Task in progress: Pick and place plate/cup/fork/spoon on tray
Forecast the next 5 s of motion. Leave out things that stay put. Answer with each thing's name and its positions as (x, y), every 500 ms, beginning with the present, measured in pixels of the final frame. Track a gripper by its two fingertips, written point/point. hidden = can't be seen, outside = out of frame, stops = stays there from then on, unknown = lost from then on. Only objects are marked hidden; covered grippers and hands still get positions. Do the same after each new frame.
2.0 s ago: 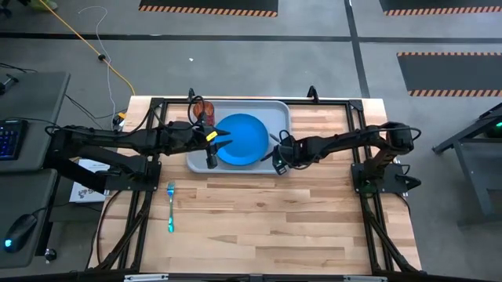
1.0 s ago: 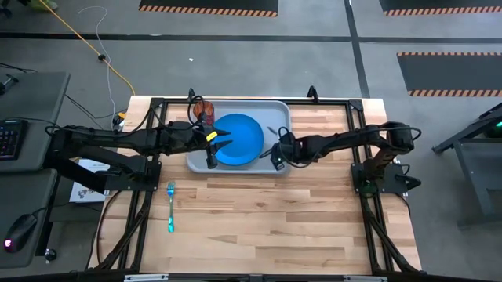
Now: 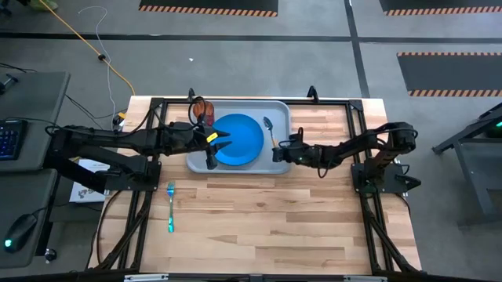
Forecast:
spoon with wooden handle: (272, 137) (277, 137) (280, 138) (283, 138) (285, 139) (283, 141) stops
robot's right gripper: (273, 150)/(273, 150) (277, 149)/(278, 149) (281, 147)/(282, 147) (284, 148)/(285, 149) (283, 149)/(285, 149) (283, 148)/(286, 149) (281, 150)/(283, 151) (281, 151)/(283, 151) (281, 151)/(283, 151) (279, 152)/(285, 152) (284, 150)/(291, 149)

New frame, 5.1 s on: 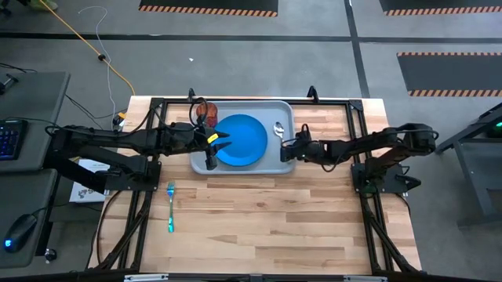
robot's left gripper: (230, 136)/(231, 142) (230, 135)/(232, 141) (231, 135)/(232, 141) (231, 135)/(232, 141) (231, 135)/(232, 141) (226, 134)/(228, 140) (227, 137)/(228, 144) (208, 183)/(209, 189) (177, 204)/(181, 208) (166, 205)/(171, 208) (167, 200)/(172, 202)
robot's right gripper: (283, 149)/(289, 148) (274, 131)/(276, 130) (270, 126)/(270, 126) (275, 125)/(275, 125) (278, 123)/(278, 123) (271, 125)/(271, 125) (271, 136)/(271, 136) stops

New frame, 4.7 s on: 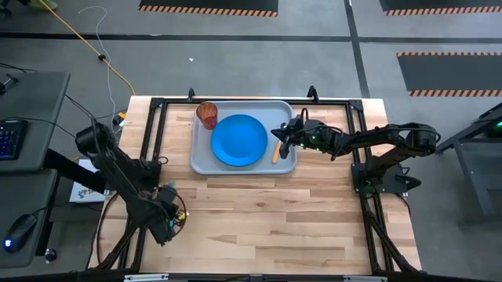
iridescent metal fork: (171, 208) (171, 208) (173, 205) (175, 202) (189, 190) (224, 174) (237, 168) (238, 171) (245, 176) (252, 171) (259, 161)
robot's left gripper: (168, 204)/(174, 207) (170, 203)/(174, 205) (171, 203)/(174, 204) (174, 205)/(174, 205) (183, 193)/(184, 194) (230, 172)/(230, 172) (246, 175)/(246, 175) (244, 183)/(243, 183) (251, 184)/(251, 185) (252, 182)/(252, 182) (255, 172)/(254, 176)
robot's right gripper: (272, 131)/(272, 131) (272, 132)/(272, 132) (272, 132)/(272, 132) (272, 132)/(272, 132) (269, 140)/(269, 140) (266, 152)/(266, 152) (265, 166)/(264, 160) (259, 176)/(255, 164) (253, 185)/(248, 174) (251, 180)/(249, 176) (254, 172)/(254, 172)

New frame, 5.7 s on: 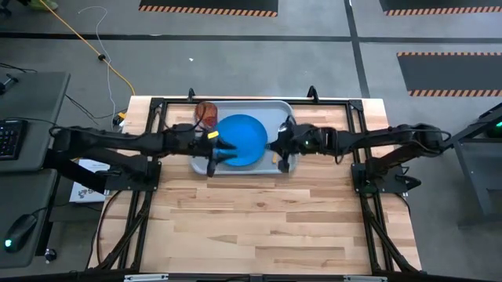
spoon with wooden handle: (279, 143) (279, 143) (279, 143) (280, 143) (282, 143) (282, 143) (283, 143) (286, 143) (291, 143) stops
iridescent metal fork: (269, 146) (269, 145) (268, 145) (268, 146) (271, 144) (270, 141) (269, 138) (272, 137) (278, 134) (282, 132) (288, 143)
robot's left gripper: (238, 150)/(238, 157) (228, 140)/(229, 146) stops
robot's right gripper: (266, 147)/(266, 147) (268, 133)/(268, 133) (266, 145)/(266, 145) (265, 148)/(265, 148) (266, 147)/(266, 147) (268, 139)/(268, 139) (268, 132)/(268, 132) (270, 130)/(270, 130) (274, 126)/(274, 126) (279, 122)/(279, 122) (283, 132)/(283, 132)

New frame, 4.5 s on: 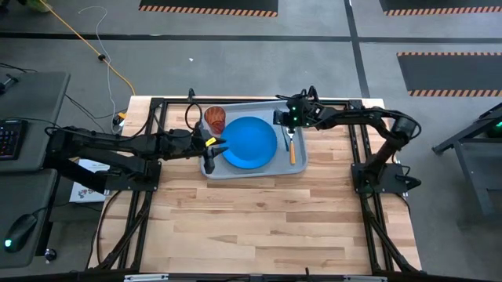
iridescent metal fork: (282, 132) (288, 143) (287, 142) (286, 141) (285, 144) stops
robot's right gripper: (279, 122)/(279, 122) (283, 132)/(283, 132) (280, 130)/(280, 130) (285, 133)/(285, 133) (282, 135)/(283, 135) (281, 137)/(284, 138) (281, 132)/(286, 133) (283, 151)/(288, 149) (284, 154)/(284, 154) (284, 158)/(284, 158) (277, 157)/(277, 157)

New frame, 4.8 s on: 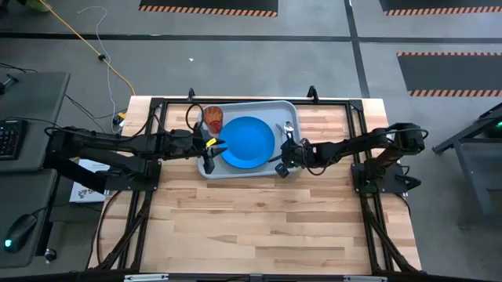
robot's right gripper: (283, 156)/(283, 156) (280, 156)/(280, 156) (279, 155)/(279, 155) (281, 153)/(281, 153) (281, 149)/(281, 149) (283, 150)/(283, 150) (284, 150)/(284, 150) (284, 150)/(284, 150) (285, 145)/(285, 145) (284, 155)/(284, 155) (287, 153)/(287, 153)

